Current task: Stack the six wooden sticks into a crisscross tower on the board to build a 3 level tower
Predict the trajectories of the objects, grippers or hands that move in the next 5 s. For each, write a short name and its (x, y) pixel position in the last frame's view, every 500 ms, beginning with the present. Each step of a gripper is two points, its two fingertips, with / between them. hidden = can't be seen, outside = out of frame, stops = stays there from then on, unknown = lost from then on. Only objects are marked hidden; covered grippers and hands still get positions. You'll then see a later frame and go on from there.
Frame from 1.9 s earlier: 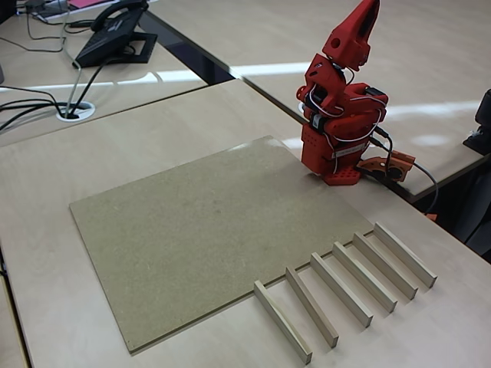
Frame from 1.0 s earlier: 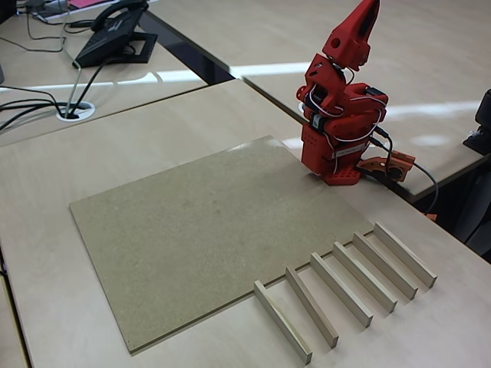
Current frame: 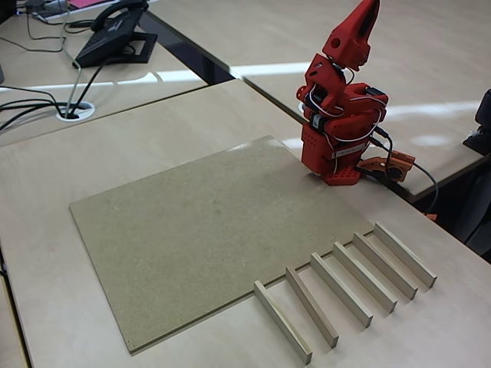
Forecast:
gripper: outside outside outside outside outside outside/(489, 182) (433, 218)/(421, 223) (414, 230)/(406, 235) (409, 239)/(398, 247) (414, 243)/(401, 253) (413, 247)/(402, 255)

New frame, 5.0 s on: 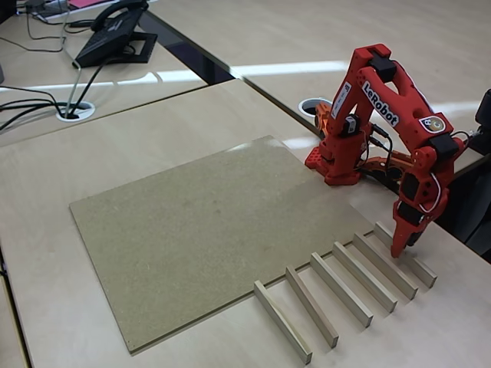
wooden stick: (405, 255) (408, 252) (415, 221) (303, 215) (229, 214) (204, 217) (200, 222) stops
gripper: (413, 247)/(402, 255) (411, 252)/(410, 252) (416, 221)/(415, 222) (311, 208)/(310, 208) (222, 221)/(221, 222) (207, 216)/(206, 217) (203, 219)/(202, 220) (207, 222)/(190, 229) (213, 219)/(185, 229) (248, 204)/(220, 211) (344, 222)/(326, 228)

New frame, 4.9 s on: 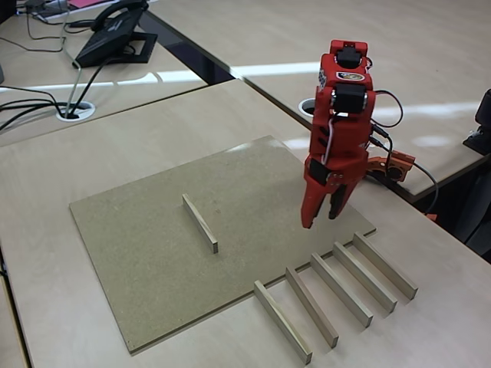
wooden stick: (385, 266) (385, 266) (385, 266) (385, 266) (385, 266) (368, 255) (347, 242) (325, 228) (289, 219) (252, 210) (245, 207)
gripper: (330, 220)/(311, 227) (380, 231)/(371, 235) (391, 247)/(381, 252) (392, 259)/(382, 265) (393, 264)/(384, 269) (390, 266)/(388, 267) (395, 256)/(394, 256) (332, 232)/(331, 233) (265, 210)/(265, 211) (248, 206)/(247, 206) (242, 205)/(241, 205)

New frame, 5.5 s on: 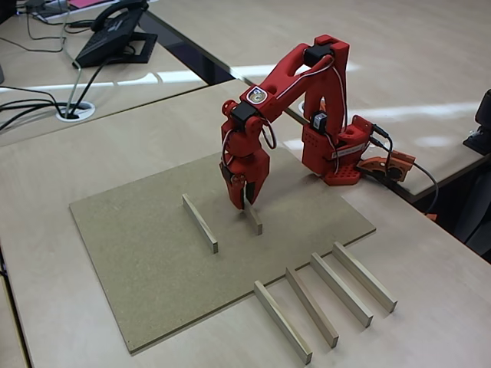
gripper: (248, 206)/(247, 206) (252, 207)/(250, 208) (250, 207)/(249, 207) (247, 209)/(246, 209) (251, 209)/(234, 215) (260, 200)/(237, 207) (315, 213)/(293, 219) (368, 245)/(349, 253) (370, 259)/(353, 268) (375, 272)/(362, 279) (374, 280)/(366, 284)

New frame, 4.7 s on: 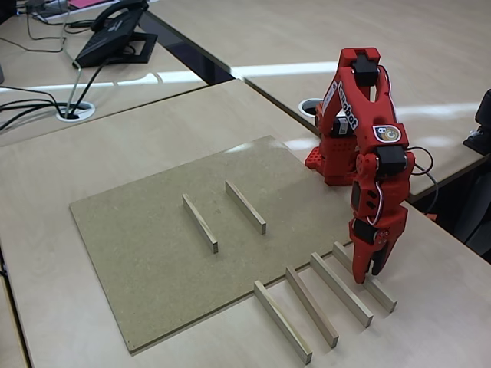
wooden stick: (364, 277) (362, 278) (369, 275) (378, 256) (316, 206) (256, 182) (226, 180) (219, 186) (214, 189) (209, 190) (208, 191)
gripper: (375, 276)/(365, 281) (371, 282)/(364, 286) (368, 281)/(367, 282) (403, 263)/(402, 263) (322, 217)/(321, 216) (255, 187)/(254, 187) (220, 186)/(220, 185) (215, 190)/(214, 190) (208, 193)/(207, 192) (207, 194)/(203, 191) (207, 196)/(201, 191)

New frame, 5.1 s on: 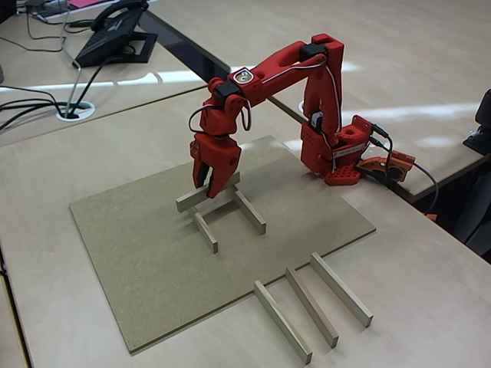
gripper: (207, 197)/(201, 192) (202, 197)/(192, 190) (218, 204)/(208, 199) (311, 248)/(304, 249) (362, 266)/(351, 272) (349, 266)/(334, 273) (352, 277)/(338, 284) (352, 286)/(338, 292) (347, 294)/(333, 299) (342, 295)/(337, 297) (348, 296)/(336, 299)

